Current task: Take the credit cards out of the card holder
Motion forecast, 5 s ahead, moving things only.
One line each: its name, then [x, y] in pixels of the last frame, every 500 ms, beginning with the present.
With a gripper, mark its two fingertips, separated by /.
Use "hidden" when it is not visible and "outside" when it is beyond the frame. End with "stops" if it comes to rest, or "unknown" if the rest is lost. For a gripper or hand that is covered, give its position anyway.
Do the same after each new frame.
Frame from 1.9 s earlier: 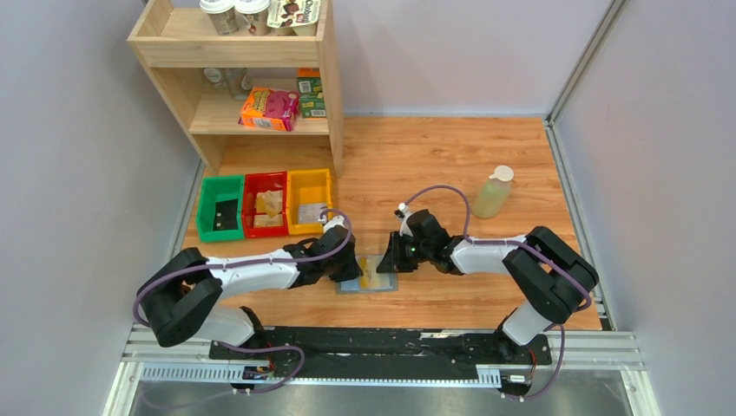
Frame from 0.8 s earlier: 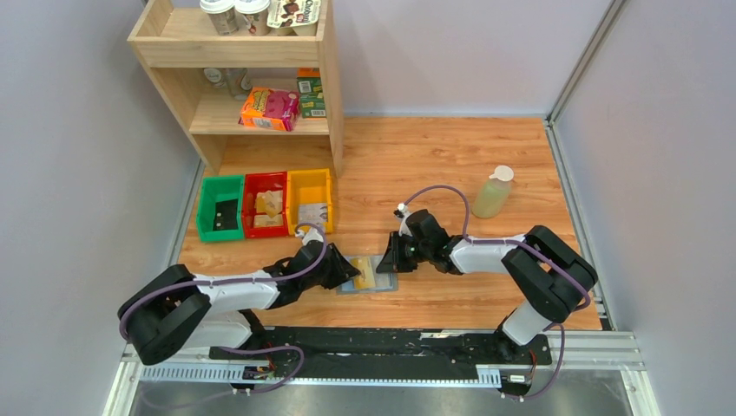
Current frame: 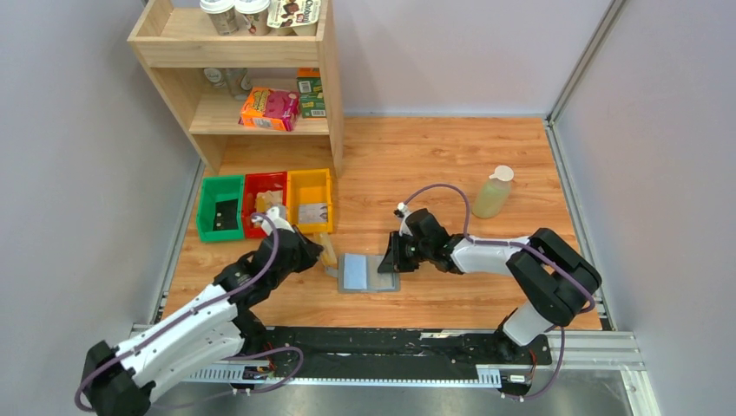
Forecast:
grey card holder: [369, 274] [375, 271] [375, 271] [375, 271] [375, 271] [375, 271] [375, 271] [377, 272] [383, 274] stops
gold credit card: [325, 249] [273, 219] [271, 210] [268, 208] [268, 208] hidden [268, 208] stops
robot's left gripper: [321, 246]/[321, 246] [267, 221]/[267, 221] [258, 215]/[258, 215] [262, 202]/[262, 201] [262, 213]/[265, 191] [301, 224]/[320, 213] [330, 265]/[352, 262] [344, 274]/[354, 272] [353, 282]/[357, 280] stops
robot's right gripper: [379, 268]/[382, 268] [380, 245]/[406, 240] [421, 234]/[452, 229] [435, 237]/[467, 233] [442, 244]/[475, 240] [422, 257]/[452, 257] [401, 265]/[422, 266] [385, 266]/[403, 266] [385, 269]/[403, 267] [392, 268]/[410, 266] [391, 271]/[410, 268]

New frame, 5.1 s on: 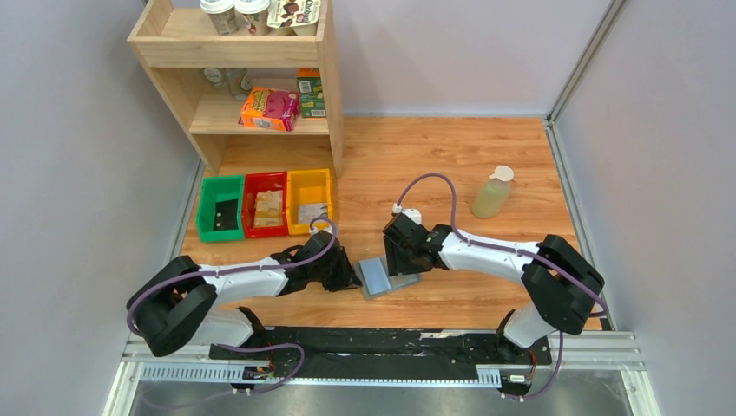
robot's left gripper: [358, 285]/[361, 284] [362, 286]/[365, 285] [365, 285]/[367, 284] [342, 277]/[356, 273] [345, 260]/[359, 257] [367, 254]/[379, 252] [382, 263]/[390, 260] [390, 269]/[397, 266] [389, 271]/[396, 268] [393, 270]/[398, 267] [395, 268]/[398, 267]
robot's right gripper: [391, 271]/[411, 268] [383, 274]/[397, 271] [366, 290]/[380, 284] [379, 265]/[390, 261] [375, 280]/[380, 278] [386, 258]/[395, 255] [417, 259]/[421, 258] [413, 263]/[416, 263] stops

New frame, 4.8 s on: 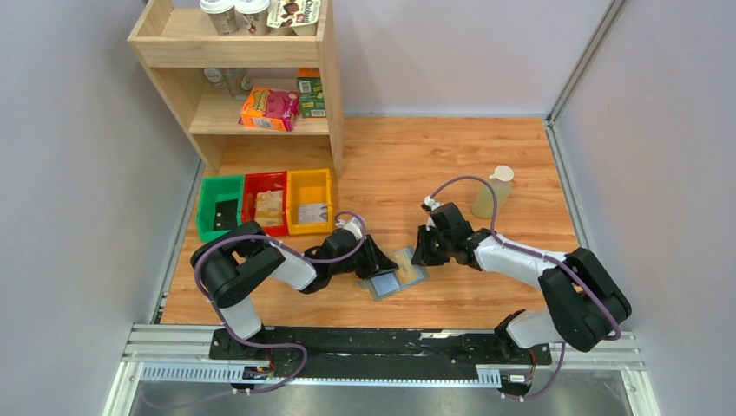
gold credit card: [405, 269] [405, 269] [404, 268] [400, 268] [394, 271] [389, 274] [387, 274] [386, 274] [379, 274] [354, 256] [303, 229]
robot's left gripper: [395, 268]/[398, 266] [395, 269]/[398, 267] [395, 268]/[399, 266] [395, 264]/[395, 264] [386, 271]/[386, 271] [382, 274]/[382, 274] [379, 273]/[379, 273] [377, 275]/[381, 273] [377, 272]/[377, 272] [348, 255]/[348, 255] [300, 228]/[300, 228]
robot's right gripper: [412, 262]/[415, 261] [412, 262]/[415, 261] [412, 262]/[414, 262] [411, 262]/[413, 262] [410, 263]/[411, 263] [400, 263]/[403, 263] [395, 268]/[397, 268] [394, 268]/[396, 268] [394, 268]/[396, 268] [400, 260]/[412, 258] [429, 239]/[460, 236]

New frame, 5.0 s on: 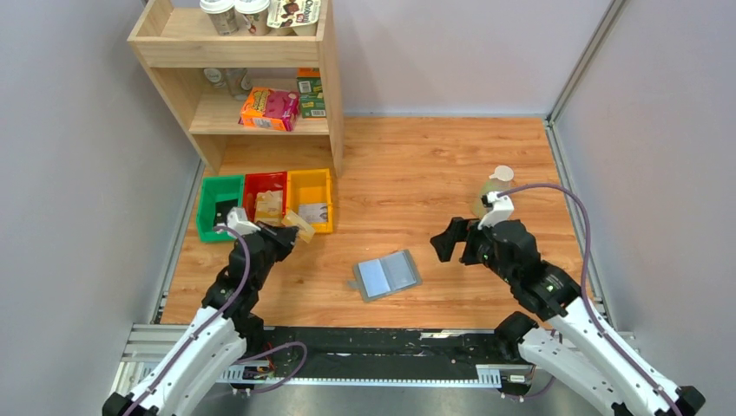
gold credit card: [298, 226] [273, 207] stops
robot's left gripper: [295, 227]/[295, 227] [267, 207]/[267, 207] [260, 200]/[260, 200] [266, 201]/[267, 198] [264, 208]/[268, 195] [302, 227]/[313, 219] [338, 268]/[351, 264] [353, 280]/[362, 278] [361, 284]/[365, 284] stops
robot's right gripper: [433, 239]/[464, 236] [459, 235]/[492, 236] [459, 236]/[492, 237] [459, 236]/[492, 237] [450, 240]/[483, 239] [418, 256]/[446, 252] [405, 266]/[424, 264] [399, 270]/[414, 268] [390, 271]/[405, 268] [380, 273]/[395, 268] [403, 265]/[426, 259]

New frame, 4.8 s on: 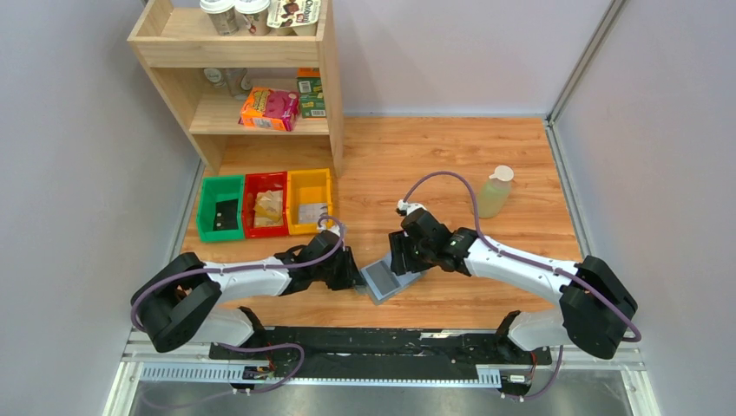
robot's right gripper: [393, 267]/[410, 263] [394, 257]/[412, 252] [375, 283]/[395, 272] [375, 283]/[392, 273] [378, 273]/[396, 265] [376, 278]/[393, 270] [372, 285]/[391, 275] [372, 283]/[390, 275] [369, 278]/[384, 273] [370, 276]/[384, 273] [371, 274]/[390, 271]

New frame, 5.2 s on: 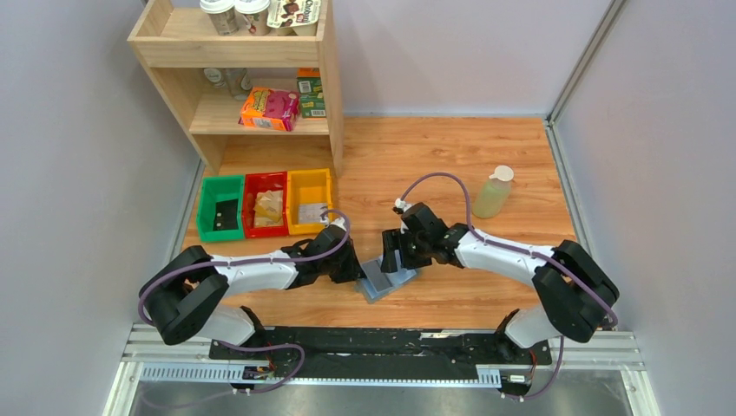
black credit card: [376, 276] [377, 276] [393, 269] [392, 269] [392, 270] [390, 270] [390, 270] [390, 270] [390, 270] [388, 270] [384, 272]
robot's left gripper: [365, 276]/[365, 276] [365, 273]/[365, 273] [390, 257]/[391, 257] [379, 260]/[387, 259] [382, 264]/[390, 262] [374, 271]/[381, 267] [377, 269]/[383, 265] [376, 266]/[377, 265] [377, 268]/[381, 264] [380, 268]/[380, 268] [375, 273]/[375, 273]
robot's right gripper: [382, 268]/[404, 264] [386, 265]/[414, 257] [397, 256]/[424, 250] [402, 261]/[413, 260] [399, 261]/[403, 261] stops

